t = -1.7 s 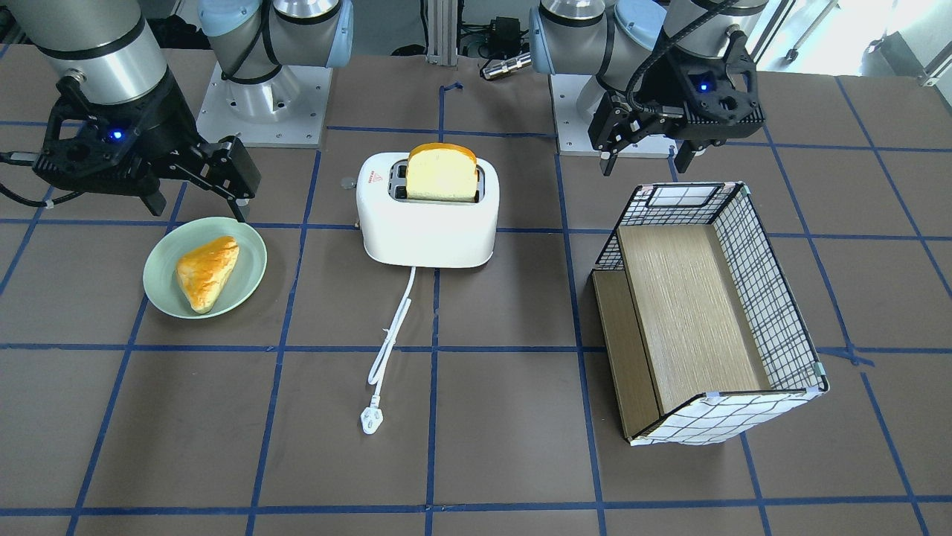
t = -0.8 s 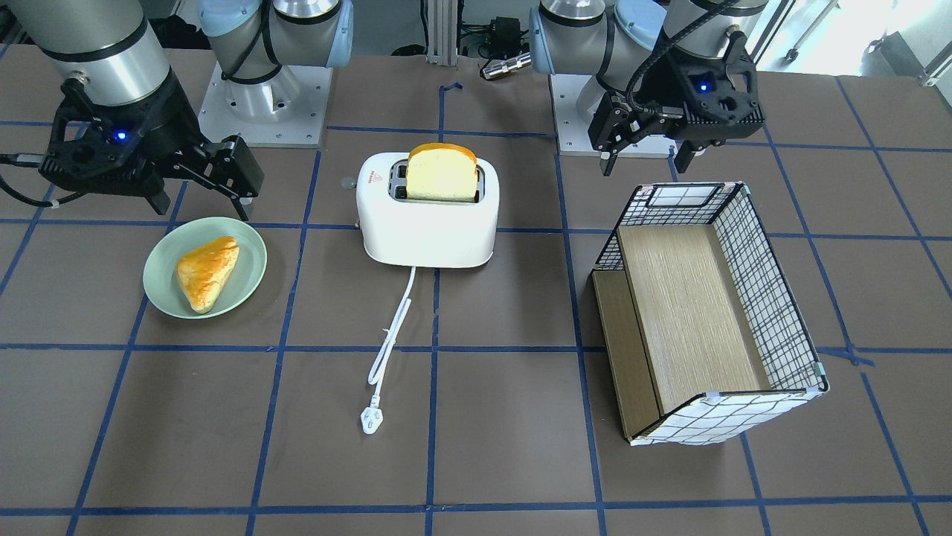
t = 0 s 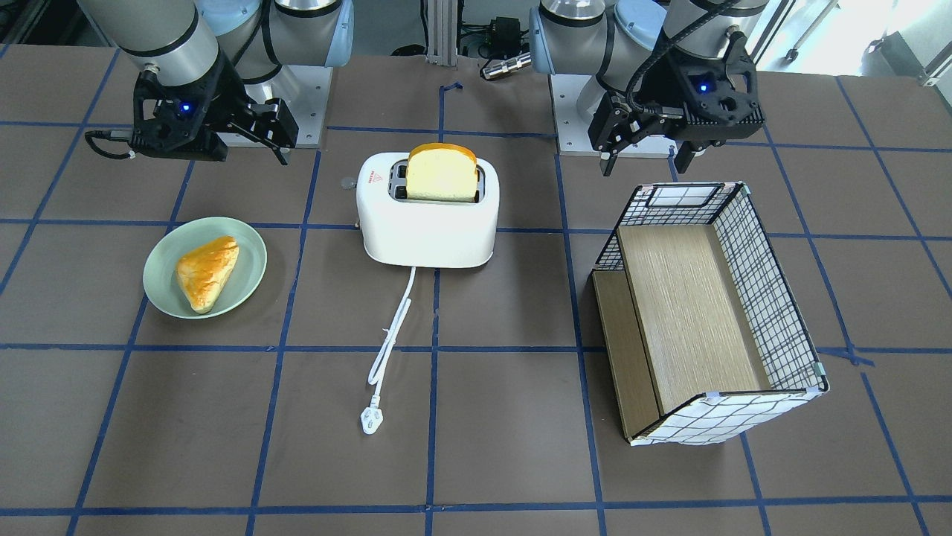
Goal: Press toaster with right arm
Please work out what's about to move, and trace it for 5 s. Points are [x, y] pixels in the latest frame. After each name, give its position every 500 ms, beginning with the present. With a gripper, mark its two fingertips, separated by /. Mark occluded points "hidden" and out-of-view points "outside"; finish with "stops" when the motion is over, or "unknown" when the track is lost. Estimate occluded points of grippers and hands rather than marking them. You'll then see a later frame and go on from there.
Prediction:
bread slice: [442, 182] [442, 182] [442, 182] [442, 182] [442, 183] [442, 184] [442, 185] [440, 197] [439, 203] stops
grey toaster lever: [348, 183] [348, 183] [348, 183] [348, 183] [348, 185] [348, 186] [348, 188] [351, 196] [352, 202] stops
robot's right gripper: [287, 158]/[226, 155] [302, 182]/[252, 181] [333, 180]/[322, 181] [345, 175]/[345, 175] [349, 177]/[349, 177] [349, 185]/[348, 185] [349, 192]/[349, 192] [352, 195]/[351, 195] [352, 200]/[352, 200] [352, 206]/[352, 206] [347, 213]/[347, 213]

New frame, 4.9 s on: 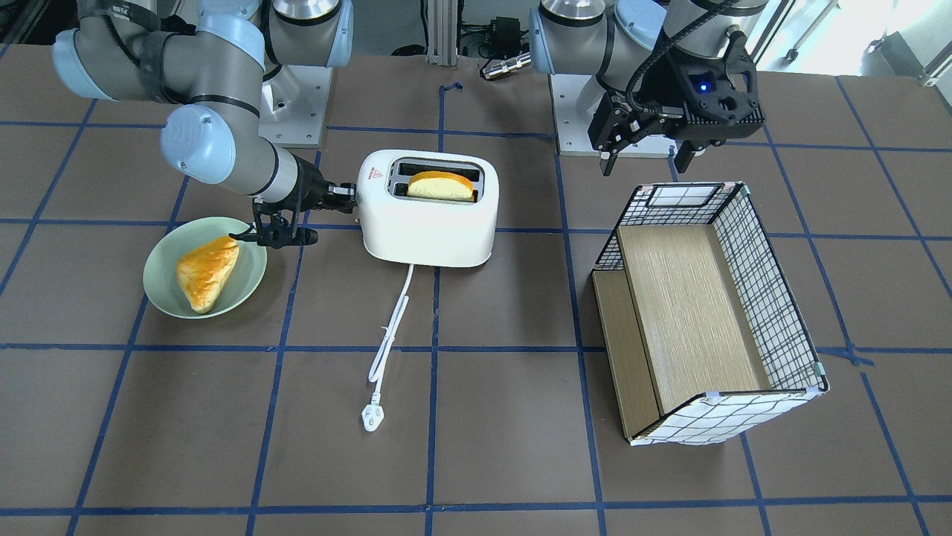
bread slice: [440, 207] [440, 197] [440, 187] [440, 179] stops
grey toaster lever: [353, 208] [351, 197] [349, 186] [348, 177] stops
robot's right gripper: [348, 211]/[348, 211] [335, 219]/[332, 219] [298, 219]/[284, 217] [284, 217]/[224, 211] [260, 209]/[183, 211] [232, 206]/[147, 212] [233, 210]/[150, 216] [205, 204]/[124, 214] [212, 181]/[143, 179] [257, 202]/[180, 201] [242, 198]/[162, 196]

